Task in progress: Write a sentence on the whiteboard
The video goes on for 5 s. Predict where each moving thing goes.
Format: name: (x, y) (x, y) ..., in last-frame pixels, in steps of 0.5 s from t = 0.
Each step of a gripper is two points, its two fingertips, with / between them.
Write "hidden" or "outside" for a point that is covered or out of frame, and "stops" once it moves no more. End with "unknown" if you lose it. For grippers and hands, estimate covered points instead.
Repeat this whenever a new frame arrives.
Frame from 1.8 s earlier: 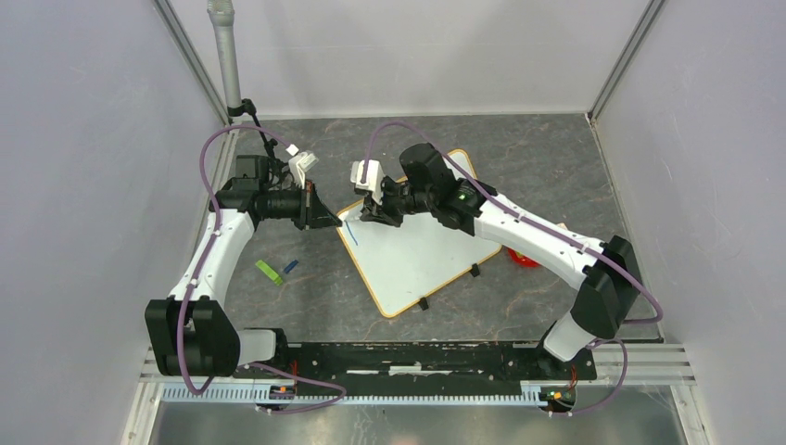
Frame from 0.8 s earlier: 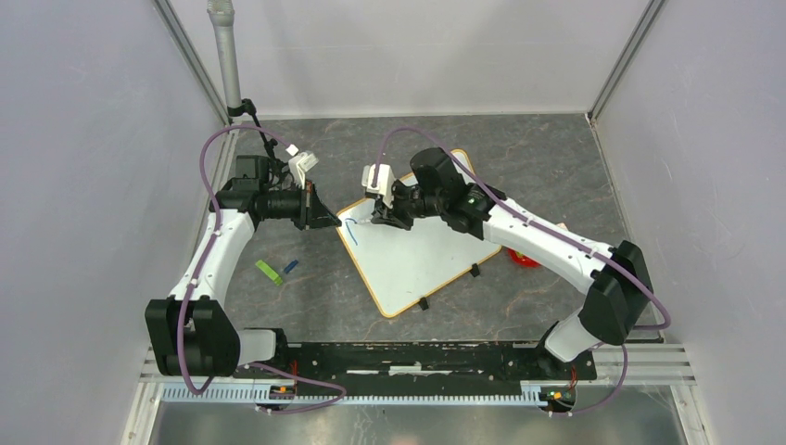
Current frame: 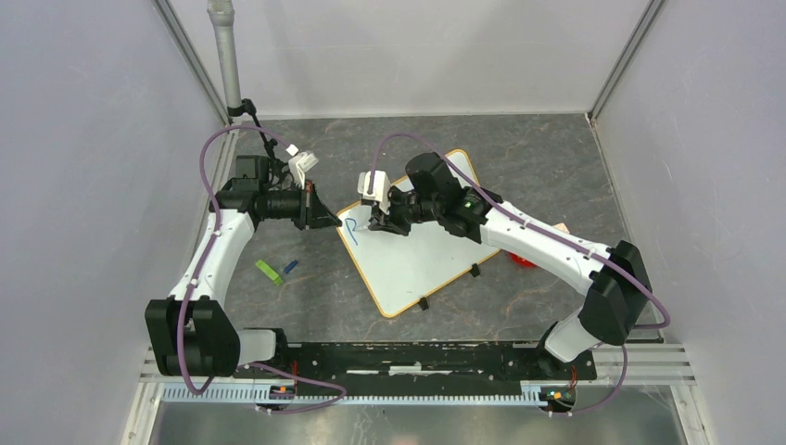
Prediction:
robot's right gripper: (370, 224)/(371, 222) (369, 227)/(369, 225) (376, 225)/(376, 223) (381, 232)/(381, 230) (375, 239)/(375, 237) (375, 231)/(375, 229) (379, 226)/(379, 224) (375, 219)/(375, 217) (377, 219)/(378, 217) (386, 231)/(386, 229) (384, 230)/(385, 228)

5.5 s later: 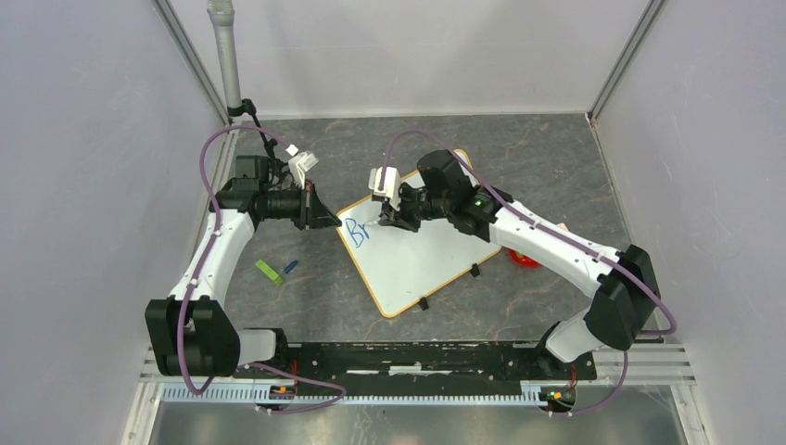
white marker pen: (378, 221) (381, 220) (382, 219) (383, 218) (384, 219) (387, 226) (390, 229) (387, 218) (385, 215) (386, 216) (400, 210)
robot's right gripper: (381, 219)/(381, 216) (382, 218)/(383, 215) (385, 215)/(386, 213) (384, 215)/(385, 213) (387, 212)/(388, 210) (389, 219)/(390, 216) (393, 229)/(393, 227) (388, 214)/(388, 212) (385, 211)/(385, 208) (387, 214)/(387, 212) (401, 208)/(401, 206)

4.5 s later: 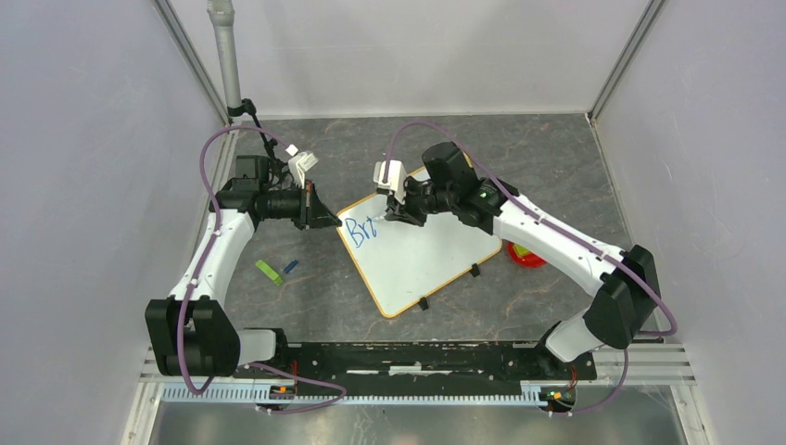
white marker pen: (386, 216) (400, 210) (404, 220) (396, 220) (394, 214) (391, 216) (391, 221) (395, 219) (396, 212) (398, 217) (396, 221)
robot's right gripper: (387, 214)/(387, 212) (401, 208)/(401, 205) (404, 218)/(404, 216) (396, 217)/(397, 215) (396, 212)/(396, 210) (390, 212)/(391, 210) (392, 221)/(392, 219) (396, 219)/(397, 217) (396, 207)/(397, 204) (398, 214)/(399, 212) (399, 231)/(399, 229)

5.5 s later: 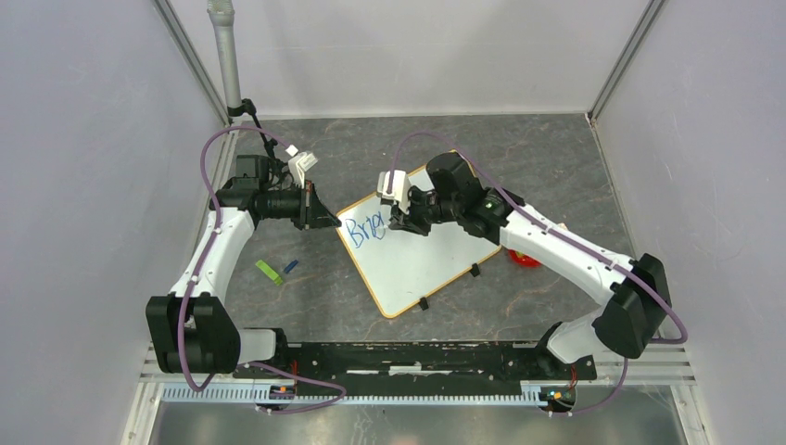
white marker pen: (393, 225) (398, 205) (396, 200) (396, 206) (398, 209) (398, 211) (400, 214) (404, 218) (407, 219) (405, 210) (404, 205)
robot's right gripper: (391, 223)/(391, 221) (401, 199)/(401, 197) (397, 198)/(397, 196) (398, 202)/(398, 200) (404, 220)/(404, 218) (403, 218)/(403, 216) (400, 208)/(401, 205) (403, 208)/(404, 206) (409, 218)/(409, 216) (406, 201)/(407, 199) (404, 204)/(405, 201)

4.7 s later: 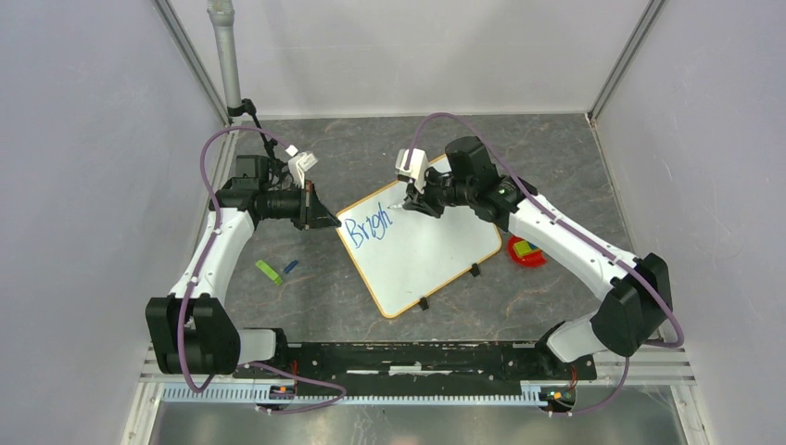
white marker pen: (404, 205) (404, 205) (405, 201) (406, 196) (408, 199) (412, 210) (415, 216) (416, 212) (414, 209) (416, 204) (426, 198)
robot's right gripper: (405, 204)/(405, 201) (405, 203)/(406, 201) (410, 199)/(411, 197) (408, 193)/(408, 190) (407, 194)/(408, 192) (412, 211)/(412, 209) (416, 215)/(416, 213) (417, 210)/(417, 208) (415, 205)/(415, 203) (417, 201)/(418, 199) (429, 194)/(429, 192)

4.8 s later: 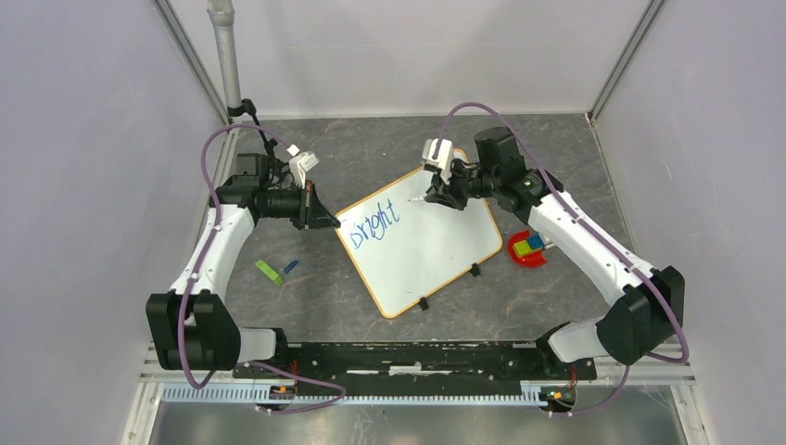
robot's right gripper: (426, 196)/(427, 194) (428, 193)/(429, 191) (428, 193)/(429, 191) (429, 191)/(430, 189) (423, 192)/(424, 190) (417, 202)/(418, 200) (425, 206)/(425, 204) (426, 190)/(427, 188) (424, 180)/(425, 178) (428, 193)/(429, 191) (432, 201)/(433, 199)

